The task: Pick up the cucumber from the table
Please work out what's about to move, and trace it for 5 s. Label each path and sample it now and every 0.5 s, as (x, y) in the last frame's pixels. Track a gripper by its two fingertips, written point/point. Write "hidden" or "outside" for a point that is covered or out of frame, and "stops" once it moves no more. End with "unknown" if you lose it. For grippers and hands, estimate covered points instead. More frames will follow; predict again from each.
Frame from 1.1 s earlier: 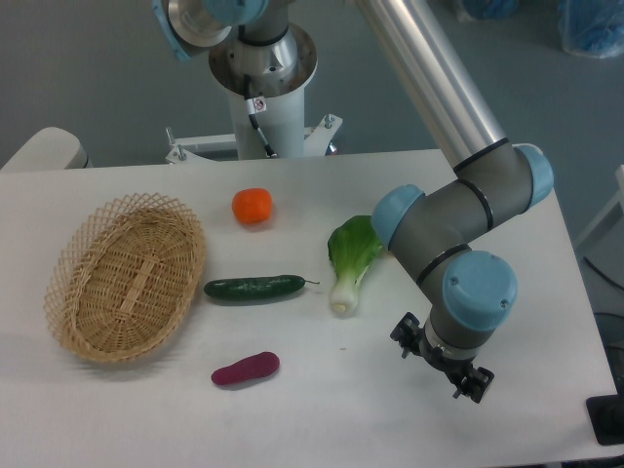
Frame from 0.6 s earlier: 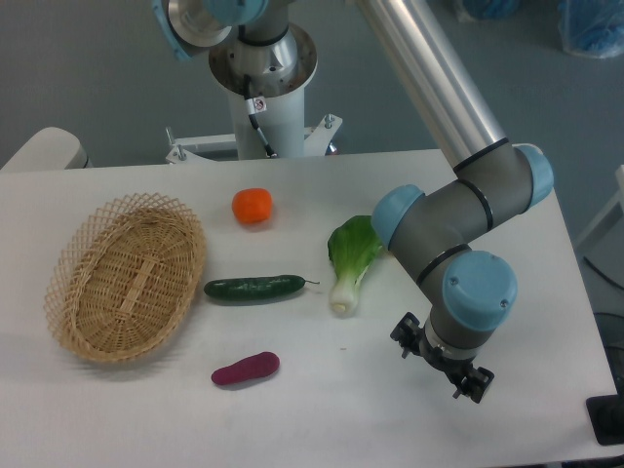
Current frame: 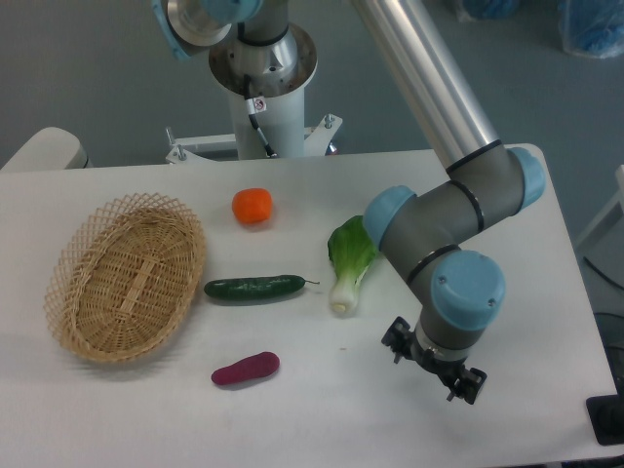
dark green cucumber: (255, 288) (255, 288) (255, 288) (255, 288) (255, 288) (255, 288) (260, 299) (286, 314) (325, 343) (377, 379) (410, 392)
gripper: (453, 393)/(406, 358) (416, 372)/(367, 343) (356, 329)/(316, 294) (300, 310)/(268, 272) (278, 308)/(250, 269) (274, 309)/(251, 277) (267, 303)/(261, 295) (292, 316)/(286, 309) (336, 343)/(328, 336) (385, 379)/(377, 373) (416, 390)/(409, 384)

